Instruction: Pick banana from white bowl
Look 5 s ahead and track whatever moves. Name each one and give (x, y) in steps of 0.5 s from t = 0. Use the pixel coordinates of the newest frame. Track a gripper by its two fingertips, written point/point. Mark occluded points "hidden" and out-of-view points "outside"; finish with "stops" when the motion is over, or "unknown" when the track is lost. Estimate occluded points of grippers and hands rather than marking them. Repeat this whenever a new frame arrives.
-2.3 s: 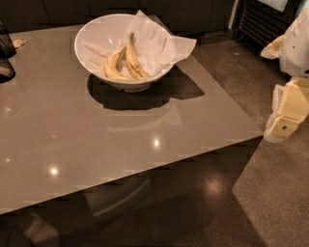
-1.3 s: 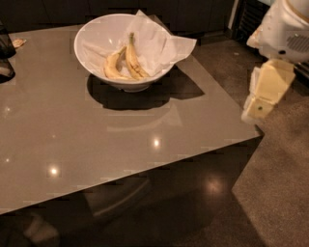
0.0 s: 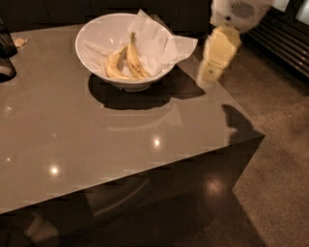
robot gripper: (203, 87)/(201, 74) (180, 69)/(179, 58) (166, 61)/(166, 51) (145, 53)/(147, 45) (127, 50)/(131, 43) (130, 50)/(138, 43) (132, 55)/(143, 48) (134, 63)/(147, 54) (134, 69)/(148, 61) (133, 76)/(150, 67) (133, 78)/(150, 71)

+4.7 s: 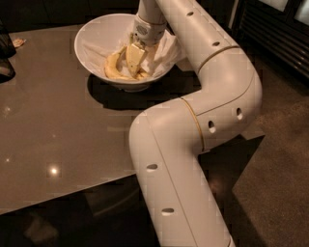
yellow banana: (135, 62) (135, 62) (135, 62) (135, 62) (135, 61) (134, 59) (133, 56) (132, 53) (132, 49) stops
robot gripper: (133, 78)/(150, 69) (133, 79)/(150, 72) (133, 80)/(148, 72) (133, 79)/(147, 72) (135, 77)/(144, 71) (137, 72)/(144, 65) (138, 67)/(144, 59) (136, 63)/(142, 55) (136, 59)/(142, 52) stops

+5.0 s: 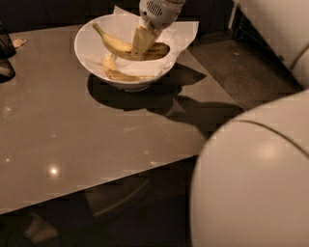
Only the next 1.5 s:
yellow banana: (131, 48) (132, 57) (128, 64) (124, 67)
robot gripper: (135, 59)/(141, 51) (137, 70)/(143, 61) (134, 78)/(140, 68) (131, 82)/(138, 71)

